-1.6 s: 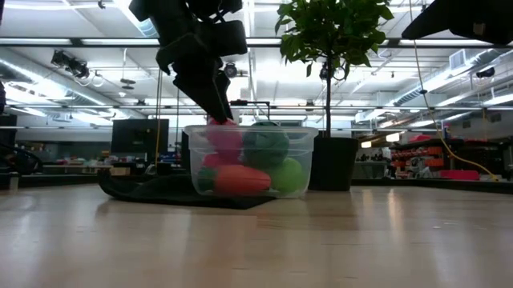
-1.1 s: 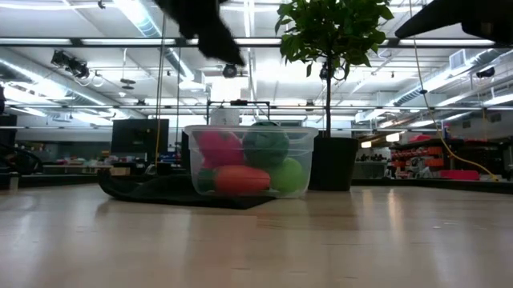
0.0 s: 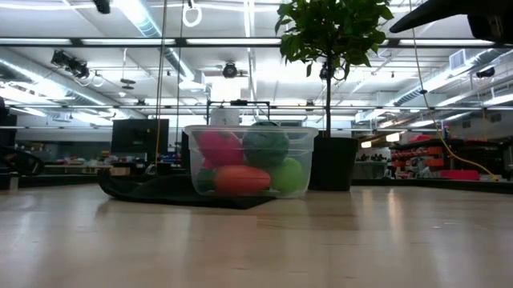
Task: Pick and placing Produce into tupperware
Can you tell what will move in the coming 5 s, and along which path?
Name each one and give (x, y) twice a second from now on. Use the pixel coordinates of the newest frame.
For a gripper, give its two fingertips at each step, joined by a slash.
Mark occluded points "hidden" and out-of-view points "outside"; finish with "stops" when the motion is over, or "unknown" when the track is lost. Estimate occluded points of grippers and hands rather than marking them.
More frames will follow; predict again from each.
robot's left gripper: outside (124, 1)/outside (133, 30)/(128, 16) (133, 42)/(127, 29) (135, 45)/(130, 34) (137, 51)/(134, 41) (138, 56)/(136, 48) stops
robot's right gripper: outside/(393, 33) (366, 2)/(384, 34) outside/(379, 26) (342, 5)/(354, 28) (324, 37)/(324, 38) (380, 5)/(380, 5) outside (398, 34)/(398, 34) (392, 38)/(392, 38) (402, 6)/(402, 6) outside

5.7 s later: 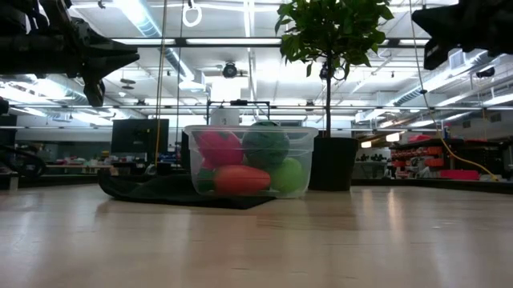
robot's left gripper: (139, 56)/(137, 51) (139, 56)/(137, 51) (139, 56)/(137, 51) (139, 56)/(137, 51) (136, 53)/(135, 52) (121, 58)/(121, 58) stops
robot's right gripper: (413, 14)/(413, 14) (407, 17)/(407, 17) (401, 47)/(401, 47) (398, 89)/(398, 89) (396, 76)/(395, 76) (399, 70)/(399, 70) (399, 70)/(399, 70) (398, 77)/(397, 78) stops

